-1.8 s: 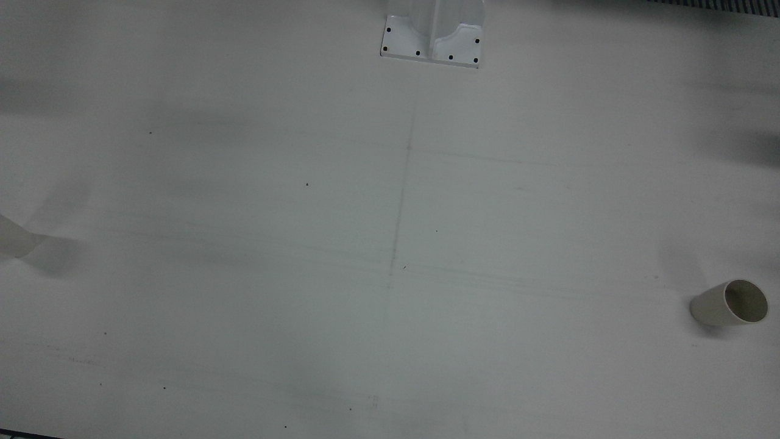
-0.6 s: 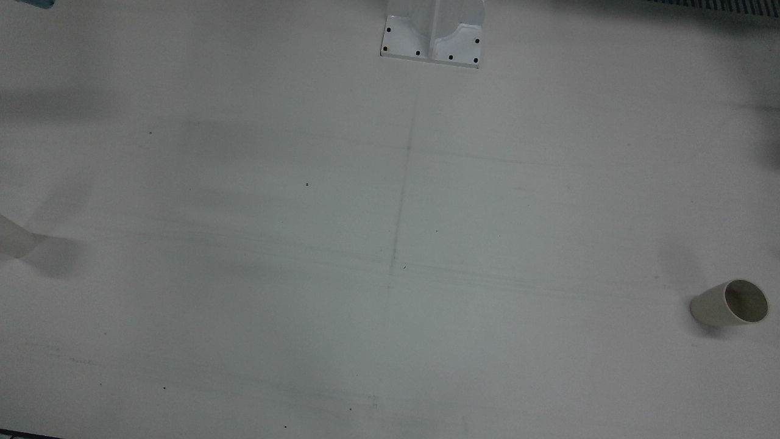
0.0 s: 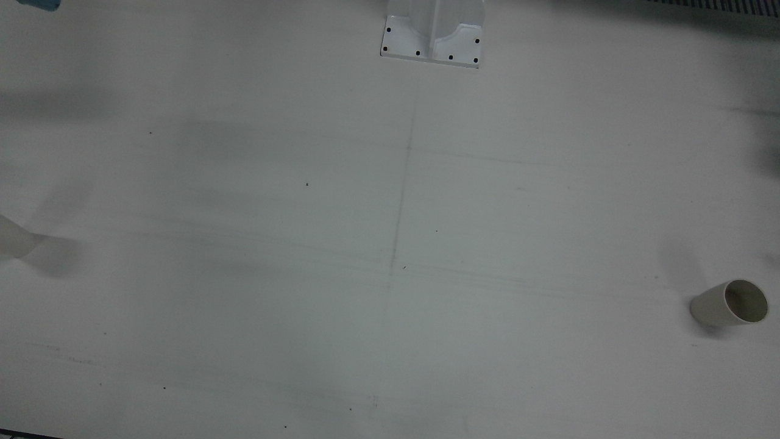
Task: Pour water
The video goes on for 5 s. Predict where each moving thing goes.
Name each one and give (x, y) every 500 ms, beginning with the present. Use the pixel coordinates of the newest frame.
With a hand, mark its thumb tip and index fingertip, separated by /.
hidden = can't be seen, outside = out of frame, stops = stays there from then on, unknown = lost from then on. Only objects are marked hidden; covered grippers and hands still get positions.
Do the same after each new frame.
beige plastic cup: (729, 304) (729, 304) (729, 304) (729, 303) (730, 297) (731, 291) (733, 291) (731, 291) (724, 289) (728, 291) (740, 297)
right robot hand: outside outside outside (727, 249)/(749, 357) (720, 249)/(734, 337) (713, 250)/(719, 316) (715, 248)/(719, 315) (710, 248)/(717, 316) (698, 251)/(710, 315) (697, 261)/(709, 315) (706, 276)/(713, 317)

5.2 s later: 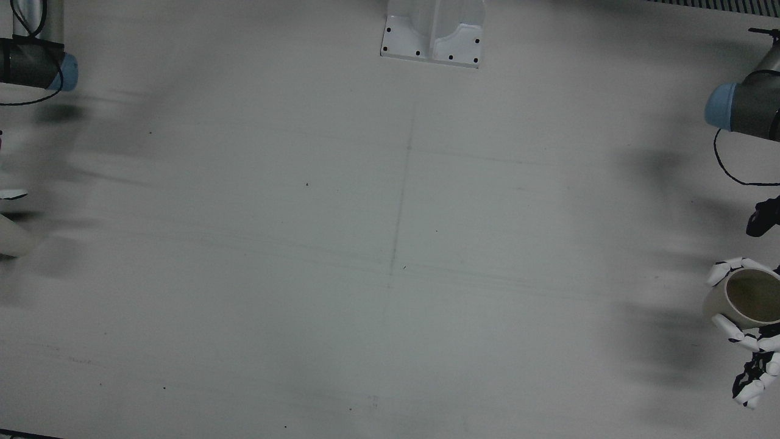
beige plastic cup: (745, 299) (745, 297) (694, 286) (540, 251) (446, 218) (352, 185) (331, 185) (321, 190) (329, 201) (337, 213) (412, 239)
stack of white paper cups: (9, 235) (11, 230) (10, 222) (3, 211) (11, 192) (19, 173) (63, 171) (110, 169) (161, 163) (211, 157) (238, 165)
left robot hand: (26, 193)/(0, 254) (31, 206)/(0, 249) (29, 210)/(0, 239) (13, 192)/(0, 220) (34, 183)/(0, 211) (55, 175)/(0, 202) (89, 172)/(49, 195) (126, 168)/(101, 188) (169, 157)/(153, 180) (212, 146)/(205, 172) outside
right robot hand: (709, 282)/(714, 317) (709, 280)/(714, 316) (661, 268)/(664, 303) (516, 232)/(510, 265) (443, 196)/(420, 235) (369, 160)/(331, 204) (350, 159)/(311, 204) (339, 163)/(301, 208) (343, 174)/(308, 222) (348, 184)/(316, 236) (413, 210)/(389, 260)

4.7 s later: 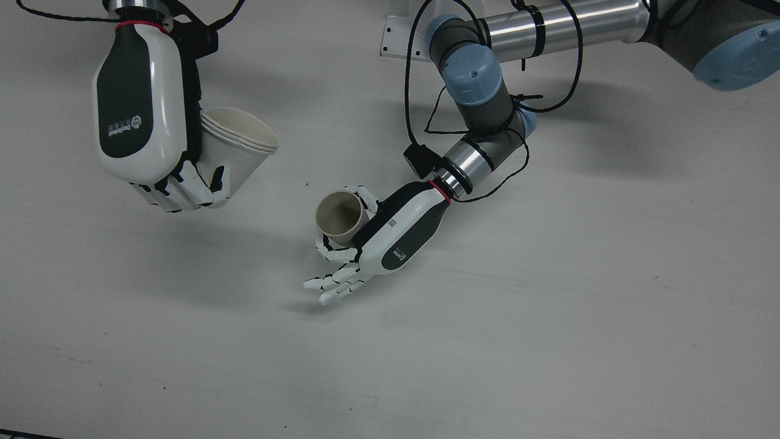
beige plastic cup: (340, 218) (461, 252) (582, 287) (692, 318) (711, 329) (716, 330) stops
stack of white paper cups: (232, 155) (242, 172) (252, 189) (263, 206) (283, 212) (275, 209) (263, 205) (260, 203) (266, 202) (272, 203) (276, 229)
right robot hand: (350, 188)/(319, 241) (455, 225)/(436, 273) (561, 263)/(553, 304) (658, 298)/(660, 333) (678, 312)/(680, 344) outside outside outside outside outside outside

